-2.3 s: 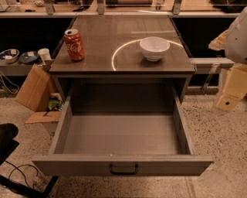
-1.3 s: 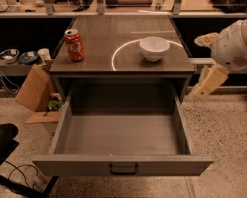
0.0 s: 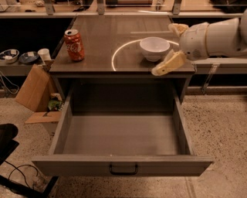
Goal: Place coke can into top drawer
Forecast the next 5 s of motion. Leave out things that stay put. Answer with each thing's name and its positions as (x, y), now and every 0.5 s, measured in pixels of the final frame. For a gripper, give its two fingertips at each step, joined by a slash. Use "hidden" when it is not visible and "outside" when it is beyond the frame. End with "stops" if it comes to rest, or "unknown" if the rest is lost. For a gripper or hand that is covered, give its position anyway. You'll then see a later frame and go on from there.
robot gripper with yellow fingers: (153, 72)/(169, 26) (132, 70)/(150, 25) (126, 69)/(144, 25) (114, 60)/(133, 21) (97, 53)/(119, 20) (85, 54)/(111, 25) (76, 50)/(104, 24) (69, 47)/(98, 24) (63, 49)/(91, 29) (60, 44)/(78, 29) (60, 41)/(72, 31)

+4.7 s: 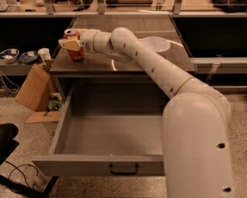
red coke can: (74, 45) (73, 44) (73, 44) (76, 47) (83, 53) (83, 54) (82, 55) (84, 66) (101, 79) (107, 88) (95, 92)
robot gripper with yellow fingers: (59, 42)/(73, 30) (60, 40)/(71, 31) (60, 40)/(71, 32) (64, 44)/(75, 33) (71, 53)/(83, 39) (71, 54)/(83, 40) (71, 55)/(82, 41) (72, 66)/(85, 50) (89, 80)/(102, 63) (95, 89)/(107, 73) (85, 94)/(95, 79)

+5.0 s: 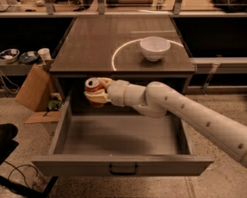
red coke can: (95, 92) (85, 98) (85, 107) (88, 113) (89, 112) (90, 113) (93, 116) stops
robot gripper with yellow fingers: (85, 94)/(95, 79) (75, 100)/(85, 85) (76, 109)/(85, 94) (79, 114)/(87, 100) (79, 114)/(88, 100) (78, 116)/(90, 98) (77, 125)/(95, 93) (81, 128)/(98, 90) (91, 126)/(104, 87) (105, 129)/(116, 89) (120, 132)/(127, 90)

